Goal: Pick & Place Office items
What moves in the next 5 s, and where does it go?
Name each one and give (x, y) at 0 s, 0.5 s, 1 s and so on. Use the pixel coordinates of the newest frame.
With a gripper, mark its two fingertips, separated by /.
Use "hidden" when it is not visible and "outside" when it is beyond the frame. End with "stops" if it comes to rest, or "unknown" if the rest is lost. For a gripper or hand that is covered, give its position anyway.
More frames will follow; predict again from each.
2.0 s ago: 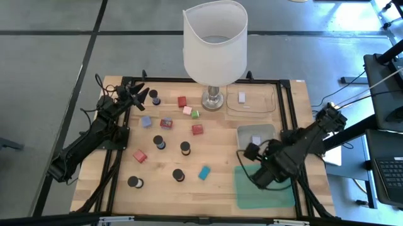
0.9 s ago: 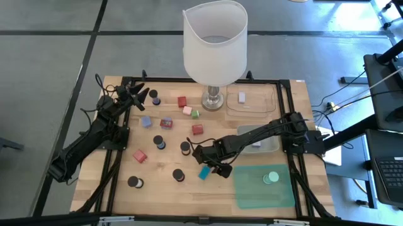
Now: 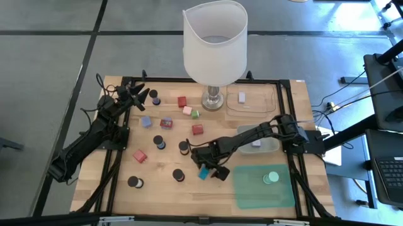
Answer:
teal eraser: (204, 173) (206, 175) (207, 167) (207, 167) (207, 167) (207, 167) (207, 167) (214, 154) (222, 137) (232, 120) (248, 107)
robot's right gripper: (200, 169)/(211, 177) (203, 171)/(208, 175) (208, 161)/(212, 164) (210, 156)/(212, 158) (201, 160)/(211, 166) (201, 163)/(214, 171) (203, 165)/(212, 170) (205, 165)/(210, 168) (210, 150)/(215, 153) (238, 112)/(242, 117) (258, 96)/(263, 99)

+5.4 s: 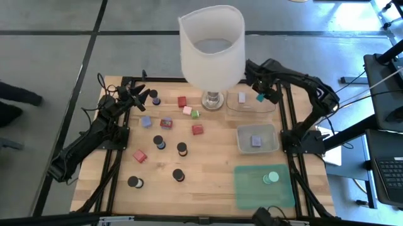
teal eraser: (261, 96) (258, 94) (257, 95) (253, 100) stops
robot's right gripper: (260, 93)/(265, 97) (255, 91)/(261, 94) (254, 92)/(260, 96) (251, 93)/(260, 98) (255, 102)/(265, 107) (263, 102)/(267, 105) (250, 108)/(253, 111) (235, 123)/(239, 126) (209, 132)/(212, 133) (201, 134)/(204, 131) (198, 129)/(200, 126)

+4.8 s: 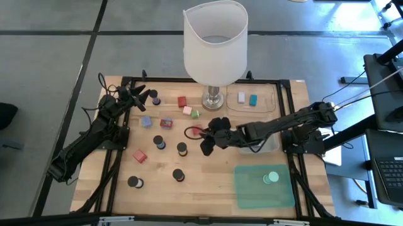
red block: (197, 129) (197, 129) (197, 129) (197, 129) (198, 130) (198, 130) (197, 130) (197, 133) (199, 134) (211, 128) (234, 130)
robot's right gripper: (199, 133)/(202, 130) (196, 129)/(197, 126) (196, 133)/(195, 125) (197, 132)/(197, 118) (197, 135)/(197, 121) (197, 138)/(196, 125) (197, 139)/(196, 126) (197, 140)/(196, 131) (197, 139)/(197, 131) (213, 131)/(213, 123) (237, 134)/(240, 127)

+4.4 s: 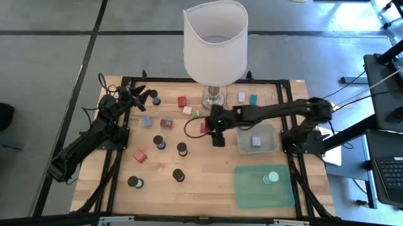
red block: (206, 128) (230, 130) (246, 132) (250, 134) (251, 134) (250, 133) (251, 134) (251, 132) (249, 133) stops
robot's right gripper: (207, 133)/(207, 124) (234, 132)/(237, 124) (245, 138)/(249, 133) (247, 140)/(253, 135) (248, 139)/(253, 135) (248, 138)/(253, 134) (248, 138)/(254, 134) (248, 138)/(255, 133) (246, 138)/(256, 131) (244, 131)/(256, 122) (237, 118)/(250, 110)

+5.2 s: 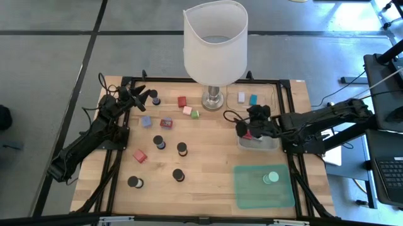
robot's right gripper: (233, 118)/(246, 110) (216, 121)/(226, 110) (207, 127)/(210, 112) (193, 122)/(195, 108) (190, 118)/(193, 104) (193, 119)/(194, 106) (194, 121)/(196, 108) (194, 120)/(197, 107) (193, 122)/(196, 109) stops

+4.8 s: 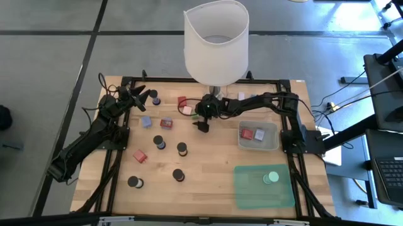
green block: (195, 116) (195, 117) (194, 118) (194, 120) (194, 119) (205, 115) (230, 117) (246, 123) (250, 128) stops
robot's right gripper: (193, 123)/(195, 110) (193, 122)/(194, 112) (193, 121)/(194, 115) (193, 122)/(193, 117) (192, 120)/(193, 116) (200, 114)/(202, 109) (229, 118)/(231, 113) (246, 125)/(249, 121) (250, 130)/(253, 126) (248, 133)/(251, 129) (247, 131)/(253, 125)

